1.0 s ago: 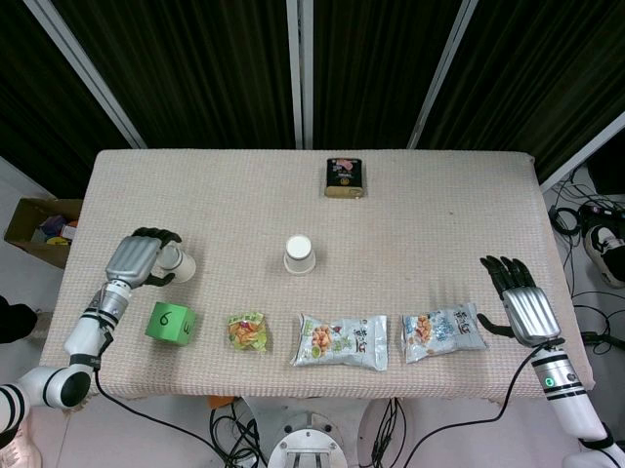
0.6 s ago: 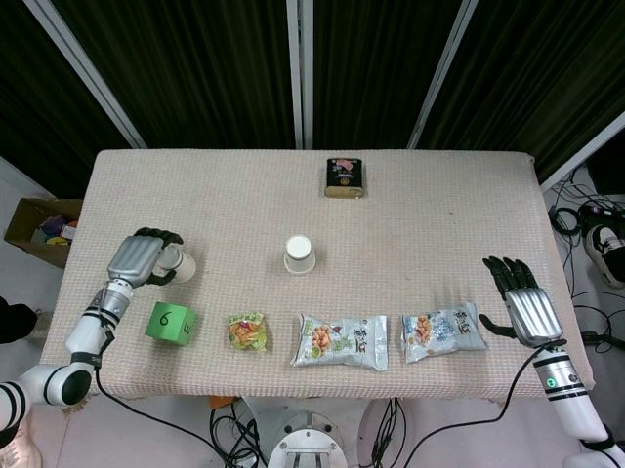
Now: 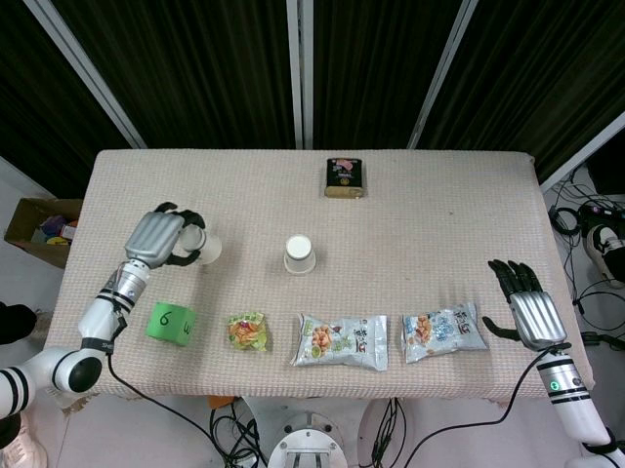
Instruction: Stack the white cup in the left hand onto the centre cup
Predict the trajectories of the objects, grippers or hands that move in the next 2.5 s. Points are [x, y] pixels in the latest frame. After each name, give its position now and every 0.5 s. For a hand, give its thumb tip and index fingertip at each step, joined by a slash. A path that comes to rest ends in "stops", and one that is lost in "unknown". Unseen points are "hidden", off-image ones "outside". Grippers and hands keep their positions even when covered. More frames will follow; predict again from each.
white paper cup: [201, 244] [278, 237] [296, 240] [299, 249] [300, 256] [299, 256]
left robot hand: [198, 253]/[203, 226] [274, 245]/[284, 219] [294, 248]/[305, 224] [298, 256]/[310, 232] [287, 261]/[297, 231] [227, 243]/[232, 188]
right robot hand: [483, 318]/[489, 261] [487, 320]/[493, 264] [494, 321]/[502, 265] [497, 322]/[506, 265] [506, 319]/[516, 263] [520, 307]/[535, 249]

